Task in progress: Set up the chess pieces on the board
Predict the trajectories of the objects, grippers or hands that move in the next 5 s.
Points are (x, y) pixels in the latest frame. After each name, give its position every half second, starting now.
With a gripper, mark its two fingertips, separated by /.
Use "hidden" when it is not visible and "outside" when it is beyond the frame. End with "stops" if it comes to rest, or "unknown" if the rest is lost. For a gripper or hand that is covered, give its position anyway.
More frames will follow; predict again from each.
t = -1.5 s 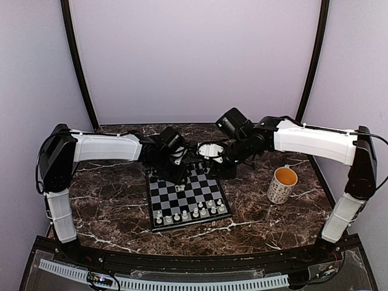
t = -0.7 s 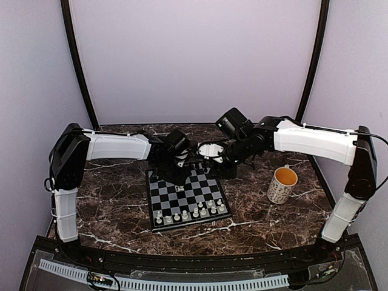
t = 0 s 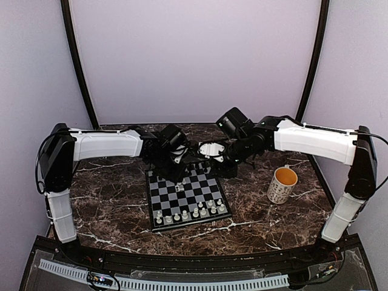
white pawn: (179, 184) (185, 191) (191, 199) (193, 202) (193, 205) stops
robot's left gripper: (180, 180)/(181, 181) (191, 192)/(192, 193) (194, 195)/(195, 197) (194, 197)/(196, 199) (194, 202)/(196, 203) (193, 204)/(195, 206) (192, 202)/(197, 206) (186, 176)/(192, 179) (173, 178)/(178, 180) (174, 184)/(179, 186) (172, 185)/(177, 187)
robot's right gripper: (210, 176)/(212, 165) (213, 175)/(215, 165) (222, 178)/(224, 167) (241, 170)/(243, 159) stops

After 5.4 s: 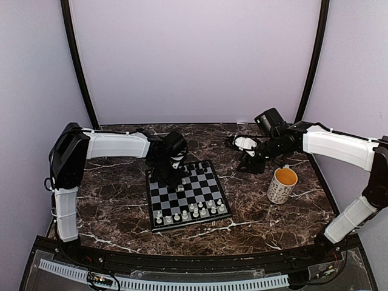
white pawn: (180, 187) (179, 187) (195, 168) (196, 167) hidden hidden hidden (194, 171) (188, 180) hidden (184, 207)
robot's left gripper: (172, 185)/(176, 187) (170, 178)/(173, 180) (187, 169)/(190, 171) (194, 168)/(196, 171) (194, 169)/(197, 172) (195, 169)/(197, 172) (194, 169)/(197, 173) (178, 155)/(187, 167) (129, 119)/(145, 122) (130, 129)/(146, 132) (131, 129)/(146, 132)
robot's right gripper: (238, 170)/(241, 160) (231, 160)/(235, 151) (207, 155)/(212, 150) (201, 162)/(201, 164) (198, 166)/(198, 168) (197, 166)/(197, 167) (197, 167)/(197, 167) (199, 165)/(199, 165) (188, 181)/(188, 181) (182, 202)/(182, 201) (184, 206)/(184, 205)

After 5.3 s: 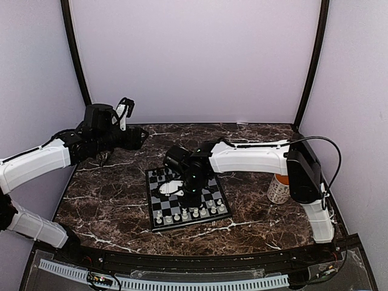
white pawn: hidden hidden (181, 190) (181, 190) (181, 190) (182, 189) (182, 189) hidden hidden (184, 155) hidden
robot's left gripper: (132, 131)/(148, 134) (134, 132)/(149, 135) (157, 149)/(167, 156) (171, 178)/(178, 185) (174, 184)/(180, 191) (177, 189)/(181, 194) (177, 189)/(180, 192) (179, 189)/(181, 192) (181, 185)/(183, 187) (181, 157)/(183, 159) (184, 158)/(186, 160)
robot's right gripper: (184, 207)/(184, 205) (185, 209)/(185, 201) (199, 183)/(200, 173) (225, 169)/(232, 150) (226, 160)/(233, 145) (224, 155)/(234, 140) (230, 147)/(242, 134) (229, 147)/(240, 135) (223, 143)/(230, 136) (197, 155)/(200, 153) (187, 161)/(190, 160)

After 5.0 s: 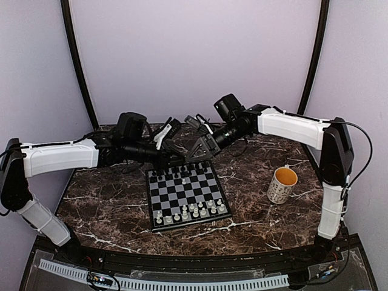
white pawn: hidden hidden hidden hidden (187, 159) hidden hidden (175, 212) stops
robot's left gripper: (184, 158)/(186, 160) (185, 158)/(186, 161) (184, 158)/(186, 160) (183, 158)/(186, 161) (154, 136)/(164, 145) (137, 134)/(150, 140) (131, 132)/(146, 137) (131, 132)/(146, 137) (131, 132)/(146, 137) (142, 142)/(154, 147) (173, 163)/(180, 168)
robot's right gripper: (187, 160)/(189, 160) (186, 159)/(187, 159) (186, 156)/(187, 158) (187, 156)/(187, 156) (188, 163)/(189, 162) (173, 200)/(173, 198) (174, 208)/(174, 206) (176, 212)/(176, 209) (174, 211)/(174, 205) (184, 184)/(186, 177) (212, 169)/(214, 163)

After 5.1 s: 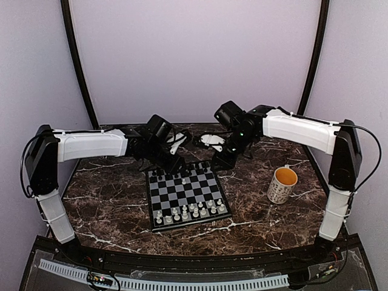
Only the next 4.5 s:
white pawn: (184, 181) (184, 181) hidden hidden (182, 182) (173, 195) (166, 207) (166, 209) (167, 210) (168, 212)
robot's left gripper: (179, 165)/(186, 169) (183, 172)/(189, 175) (182, 178)/(186, 181) (183, 180)/(186, 182) (183, 180)/(184, 181) (165, 191)/(166, 192) (166, 205)/(167, 206) (166, 208)/(167, 210) (164, 206)/(168, 211) (153, 168)/(162, 176)
robot's right gripper: (213, 170)/(215, 164) (221, 160)/(224, 153) (223, 157)/(227, 150) (223, 157)/(227, 150) (223, 157)/(227, 150) (223, 160)/(226, 153) (223, 160)/(226, 153) (223, 160)/(227, 153) (224, 159)/(228, 152) (276, 108)/(287, 104)

